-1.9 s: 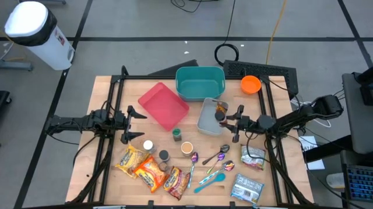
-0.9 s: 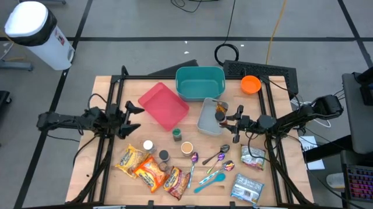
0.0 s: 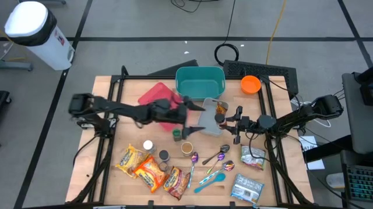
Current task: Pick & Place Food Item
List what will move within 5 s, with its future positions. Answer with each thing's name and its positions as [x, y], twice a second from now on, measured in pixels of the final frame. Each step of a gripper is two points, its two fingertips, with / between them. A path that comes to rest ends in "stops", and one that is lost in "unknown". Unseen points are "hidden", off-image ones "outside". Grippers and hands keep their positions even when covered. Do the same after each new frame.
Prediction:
black-capped spice jar: [220, 120] [220, 121] [220, 122] [216, 118] [210, 111] [216, 117] [219, 117] stops
robot's left gripper: [207, 111]/[207, 129] [220, 112]/[220, 128] [221, 116]/[221, 128] [219, 113]/[220, 122] [210, 106]/[211, 114] [217, 112]/[219, 120] [219, 114]/[220, 121] [219, 111]/[222, 124] [210, 116]/[209, 131] [182, 96]/[184, 112] [179, 95]/[183, 110]
robot's right gripper: [221, 125]/[221, 121] [221, 126]/[221, 122] [221, 126]/[221, 122] [221, 127]/[221, 120] [223, 123]/[225, 112] [216, 120]/[218, 109] [216, 121]/[217, 110] [215, 122]/[217, 110] [217, 133]/[218, 122] [211, 140]/[212, 131] [215, 137]/[216, 130]

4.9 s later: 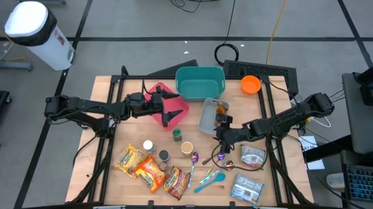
gray tray: [213, 117] [217, 116] [221, 115] [223, 115] [224, 119] [229, 121] stops
black-capped spice jar: [219, 120] [222, 118] [226, 117] [228, 117] [229, 120] [235, 121] stops
small orange-brown packet: [221, 110] [227, 109] [232, 108] [234, 109] [233, 110] [239, 112] stops
robot's right gripper: [213, 137]/[214, 130] [220, 135]/[220, 131] [222, 132]/[222, 132] [222, 133]/[222, 133] [227, 139]/[227, 139] [234, 139]/[234, 139] [233, 138]/[233, 138] [233, 140]/[232, 137] [235, 141]/[235, 136] [255, 127]/[256, 126] [248, 121]/[248, 121]

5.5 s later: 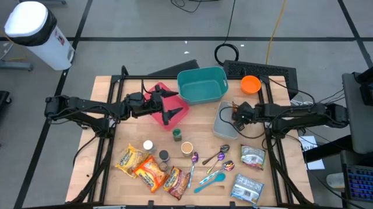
green-capped spice jar: [177, 135] [177, 135] [177, 135] [177, 135] [177, 135] [177, 135] [177, 135] [177, 135] [177, 135] [179, 123] [192, 122]
robot's left gripper: [179, 93]/[183, 108] [179, 93]/[183, 108] [179, 94]/[183, 108] [179, 94]/[183, 108] [179, 95]/[183, 107] [180, 108]/[182, 122] [174, 125]/[174, 138] [176, 125]/[177, 138] [178, 128]/[178, 137] [178, 118]/[180, 126] [193, 115]/[194, 124]
robot's right gripper: [242, 116]/[242, 116] [239, 111]/[239, 111] [243, 111]/[243, 111] [241, 109]/[241, 109] [228, 113]/[228, 113] [224, 125]/[224, 125] [224, 125]/[224, 125] [224, 125]/[224, 125] [224, 125]/[224, 125] [224, 125]/[224, 125] [218, 132]/[218, 126]

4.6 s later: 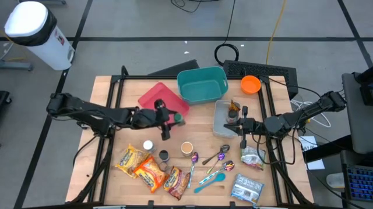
green-capped spice jar: [180, 120] [197, 123] [203, 130] [206, 129] [208, 129] [208, 129] [208, 130] [207, 126] [207, 124] [216, 129] [217, 130]
robot's left gripper: [179, 112]/[181, 120] [198, 117]/[199, 126] [205, 123]/[204, 132] [205, 122]/[204, 132] [200, 111]/[201, 127] [205, 121]/[203, 135] [210, 122]/[209, 137] [209, 123]/[209, 132] [207, 122]/[208, 130] [214, 127]/[214, 136] [214, 127]/[215, 136]
robot's right gripper: [224, 125]/[224, 125] [213, 132]/[214, 123] [206, 138]/[206, 126] [202, 136]/[202, 128] [210, 132]/[210, 124] [207, 132]/[207, 124] [204, 135]/[204, 126] [204, 134]/[204, 123] [216, 132]/[217, 120] [213, 131]/[215, 119] [215, 138]/[215, 127]

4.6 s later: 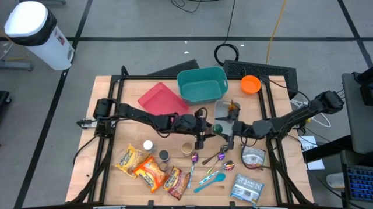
green-capped spice jar: [217, 129] [217, 130] [217, 131] [224, 127] [231, 125] [235, 127] [235, 127] [235, 127] stops
robot's left gripper: [214, 127]/[214, 136] [214, 127]/[215, 136] [214, 127]/[215, 135] [207, 121]/[207, 136] [203, 119]/[203, 136] stops
robot's right gripper: [213, 131]/[215, 119] [215, 138]/[215, 127] [215, 135]/[215, 126] [221, 130]/[222, 122] [233, 125]/[235, 118] [234, 127]/[237, 120] [234, 129]/[236, 121] [232, 130]/[235, 119] [228, 135]/[229, 126] [223, 144]/[223, 143] [222, 137]/[222, 137]

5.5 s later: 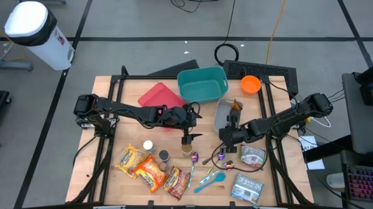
tan-lidded jar: [186, 149] [186, 149] [186, 149] [186, 149] [186, 149] [186, 149] [186, 149] [187, 147] [190, 142] [197, 136] [200, 137]
robot's left gripper: [202, 117]/[202, 134] [200, 121]/[198, 138] [188, 121]/[185, 139] [178, 119]/[175, 137] [185, 133]/[180, 150] [189, 139]/[185, 155] [192, 140]/[189, 155] [190, 140]/[188, 153] [194, 136]/[194, 147] [201, 129]/[200, 141] [205, 128]/[203, 141]
robot's right gripper: [222, 133]/[222, 133] [218, 140]/[218, 140] [220, 145]/[220, 145] [218, 141]/[218, 141] [218, 141]/[218, 141] [218, 141]/[218, 141] [218, 141]/[218, 141] [218, 141]/[218, 141] [218, 141]/[218, 141] [210, 141]/[210, 133] [198, 145]/[197, 132]

